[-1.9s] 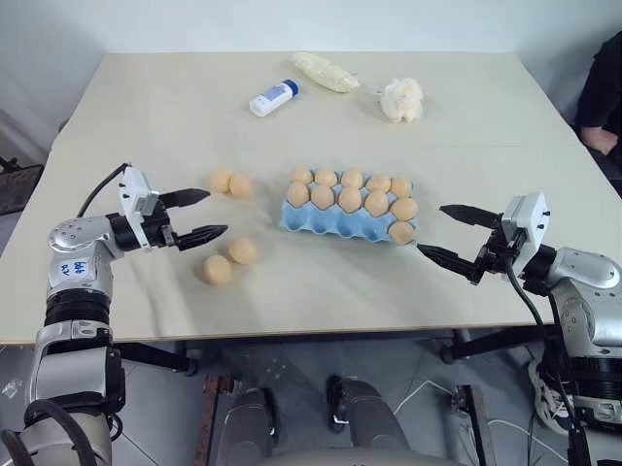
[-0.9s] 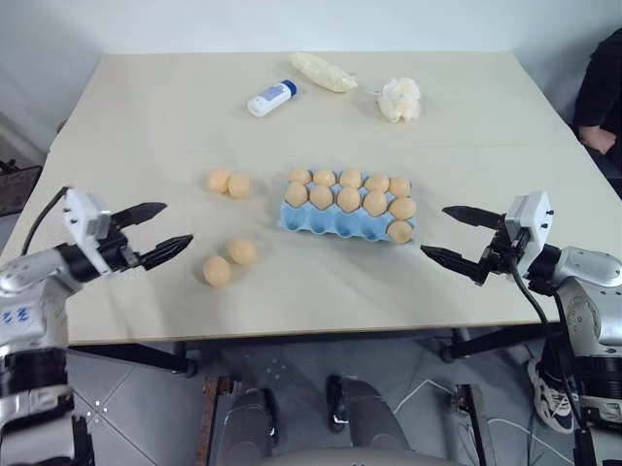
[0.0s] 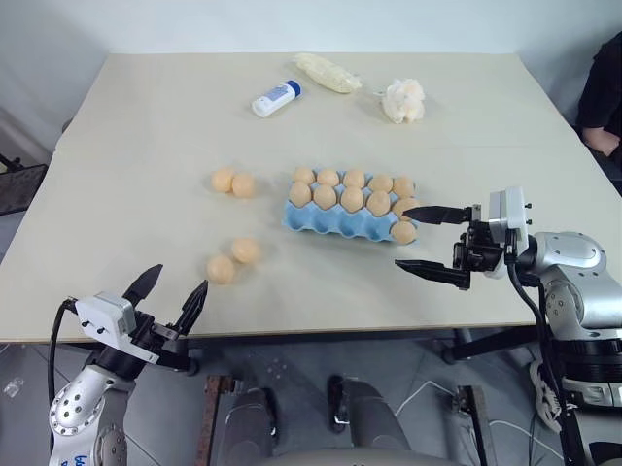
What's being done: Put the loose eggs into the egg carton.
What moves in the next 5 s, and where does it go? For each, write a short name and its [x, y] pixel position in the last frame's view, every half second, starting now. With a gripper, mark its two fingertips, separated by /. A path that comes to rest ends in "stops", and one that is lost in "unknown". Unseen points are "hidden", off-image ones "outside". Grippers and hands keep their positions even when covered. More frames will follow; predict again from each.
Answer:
brown egg: [221, 269] [220, 269] [221, 271] [209, 274] [220, 168] [328, 181] [386, 191] [378, 206] [376, 221] [374, 227] [373, 227]
left gripper: [162, 264]/[207, 280] [194, 253]/[236, 269] [213, 257]/[242, 269] [198, 262]/[225, 270] [211, 153]/[240, 174] [326, 165]/[345, 190] [384, 176]/[400, 202] [388, 187]/[403, 217] [348, 148]/[367, 187] [256, 154]/[284, 190] [199, 203]/[233, 229]
right gripper: [401, 213]/[395, 261] [399, 212]/[393, 259] [402, 215]/[395, 260] [407, 217]/[398, 263] [436, 215]/[421, 259] [449, 230]/[426, 270] [462, 235]/[434, 272] [466, 237]/[437, 273] [462, 234]/[435, 271] [455, 227]/[431, 265] [445, 224]/[425, 263]

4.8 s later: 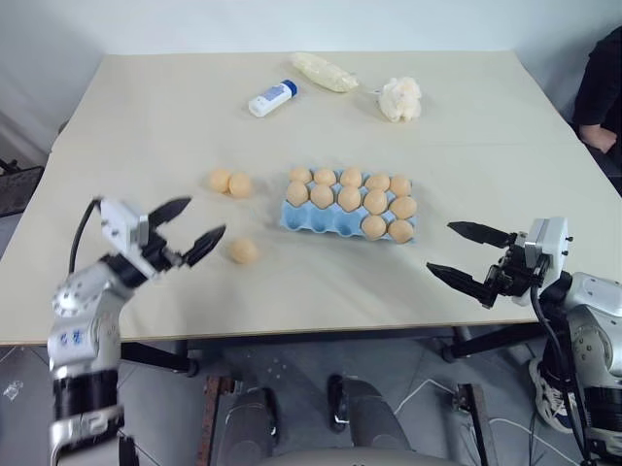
brown egg: [242, 249] [242, 250] [242, 250] [244, 251] [267, 220] [322, 187] [354, 215] [354, 222] stops
left gripper: [191, 198]/[225, 225] [210, 209]/[243, 235] [229, 221]/[261, 245] [243, 230]/[268, 248] [273, 203]/[291, 220] [333, 172]/[347, 195] [365, 187]/[378, 217] [320, 156]/[342, 192] [200, 183]/[234, 205] [143, 197]/[182, 214] [163, 178]/[200, 195]
right gripper: [447, 224]/[426, 264] [443, 223]/[423, 262] [439, 222]/[421, 261] [441, 225]/[423, 264] [445, 226]/[425, 264] [452, 229]/[428, 267] [460, 233]/[432, 270] [459, 230]/[432, 268] [450, 227]/[427, 266] [437, 221]/[418, 260] [432, 222]/[414, 260]

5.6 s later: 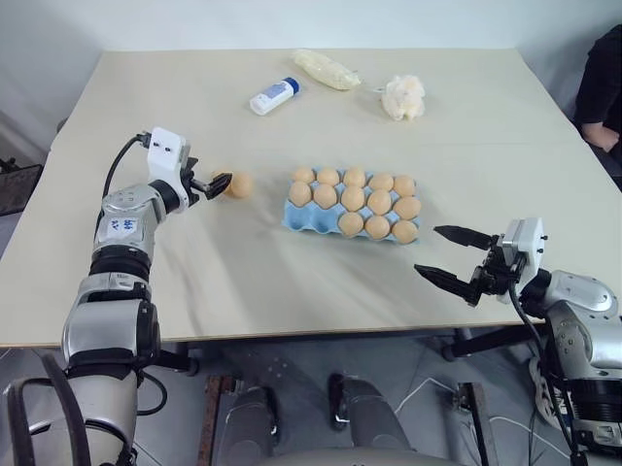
brown egg: [223, 180] [222, 180] [224, 180] [224, 179] [233, 158] [264, 158] [306, 184] [321, 210] [317, 219] stops
brown egg: [241, 185] [254, 186] [270, 186] [278, 186] [280, 186] [278, 187] hidden hidden [273, 188] [278, 188] [279, 187]
left gripper: [198, 159]/[232, 174] [202, 163]/[236, 176] [207, 171]/[239, 183] [216, 177]/[245, 186] [225, 156]/[253, 163] [254, 151]/[282, 166] [299, 174]/[322, 197] [325, 184]/[342, 213] [290, 158]/[310, 190] [223, 180]/[252, 204] [219, 178]/[252, 195]
right gripper: [433, 228]/[414, 265] [436, 230]/[415, 267] [438, 230]/[416, 266] [445, 226]/[419, 260] [450, 230]/[424, 264] [459, 233]/[431, 267] [463, 234]/[434, 268] [466, 240]/[436, 273] [465, 235]/[437, 269] [455, 224]/[428, 259] [446, 220]/[420, 255]

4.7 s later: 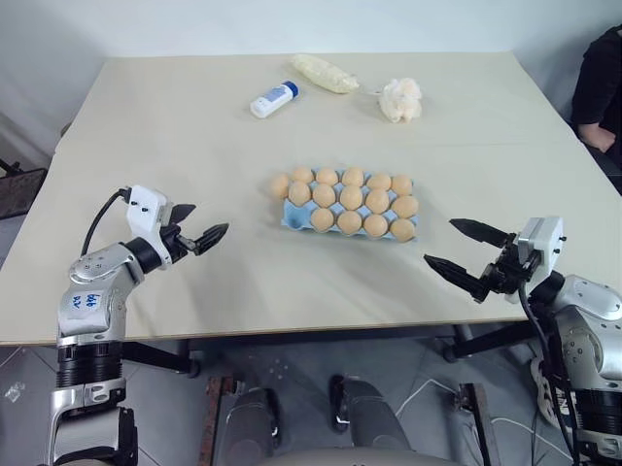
brown egg: [281, 187] [277, 186] [280, 186] [274, 181] [277, 171] [282, 178] stops
left gripper: [196, 206]/[229, 224] [234, 160]/[266, 176] [258, 160]/[289, 175] [259, 169]/[286, 180] [262, 172]/[273, 178] [245, 166]/[253, 170] [237, 150]/[264, 167] [252, 145]/[285, 162] [259, 152]/[290, 167] [261, 160]/[292, 173] [265, 165]/[293, 177]
right gripper: [449, 220]/[424, 255] [444, 220]/[418, 255] [452, 227]/[424, 261] [453, 230]/[425, 263] [455, 233]/[426, 266] [458, 236]/[431, 268] [459, 237]/[431, 270] [460, 240]/[431, 271] [460, 244]/[431, 276] stops

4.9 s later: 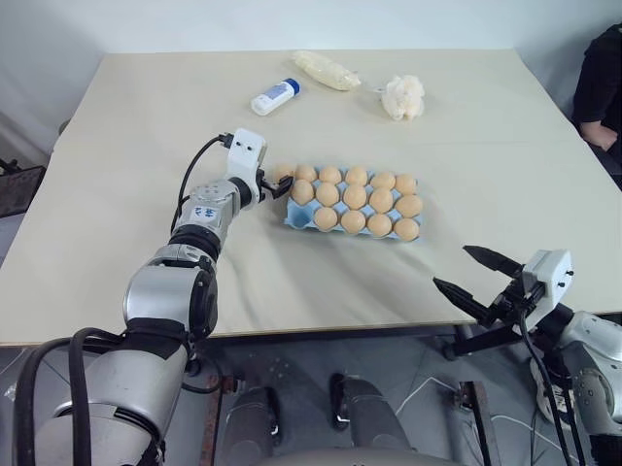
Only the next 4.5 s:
brown egg: [284, 177] [284, 177] [282, 176] [281, 175] [268, 168] [268, 157] [285, 186] [298, 209] stops
left gripper: [264, 165]/[293, 177] [265, 167]/[293, 179] [267, 168]/[291, 177] [269, 168]/[289, 176] [259, 163]/[276, 169] [259, 150]/[275, 158] [276, 176]/[290, 189] [292, 197]/[302, 216] [291, 179]/[305, 207] [259, 191]/[276, 221]
right gripper: [463, 247]/[433, 278] [467, 249]/[437, 280] [468, 249]/[437, 280] [469, 249]/[437, 280] [469, 249]/[437, 280] [468, 243]/[436, 273] [466, 240]/[434, 270] [467, 242]/[435, 272] [467, 241]/[435, 272] [459, 219]/[433, 254]

